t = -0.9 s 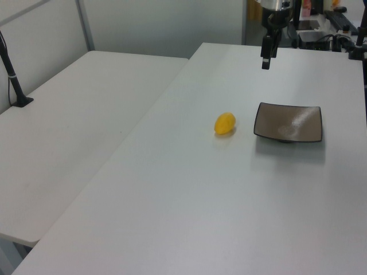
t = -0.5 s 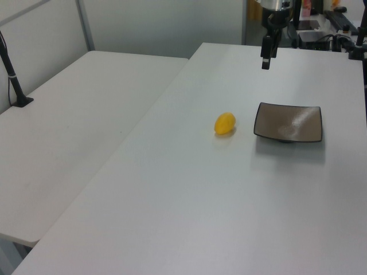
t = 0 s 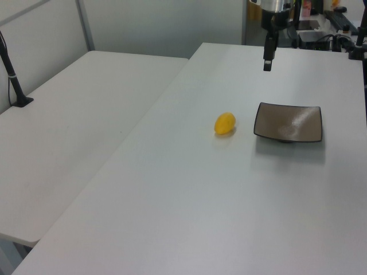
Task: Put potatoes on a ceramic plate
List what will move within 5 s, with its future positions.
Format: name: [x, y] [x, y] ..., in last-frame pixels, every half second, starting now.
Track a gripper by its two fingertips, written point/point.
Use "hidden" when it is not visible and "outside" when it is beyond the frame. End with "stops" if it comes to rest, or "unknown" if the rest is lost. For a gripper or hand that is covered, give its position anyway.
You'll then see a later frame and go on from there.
yellow potato: [225, 123] [225, 123] [225, 123] [225, 123] [225, 123] [223, 123] [215, 122] [214, 122] [213, 122] [212, 120] [217, 108]
gripper: [271, 59]/[267, 70] [251, 65]/[249, 77] [239, 86]/[244, 100] [231, 99]/[238, 114] [225, 111]/[234, 127] [226, 117]/[234, 130] [226, 118]/[231, 126] [224, 113]/[230, 125] [218, 116]/[219, 130] [218, 117]/[217, 127] [218, 104]/[217, 114]

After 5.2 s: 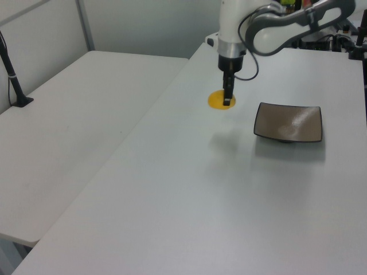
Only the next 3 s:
yellow potato: [222, 100] [255, 107] [258, 108] [278, 117] [296, 119] [298, 123] [298, 123]
gripper: [226, 96]/[226, 105] [257, 102]/[262, 110] [260, 103]/[266, 111] [258, 97]/[268, 111] [262, 83]/[265, 95] [273, 57]/[265, 65] [273, 56]/[265, 64]

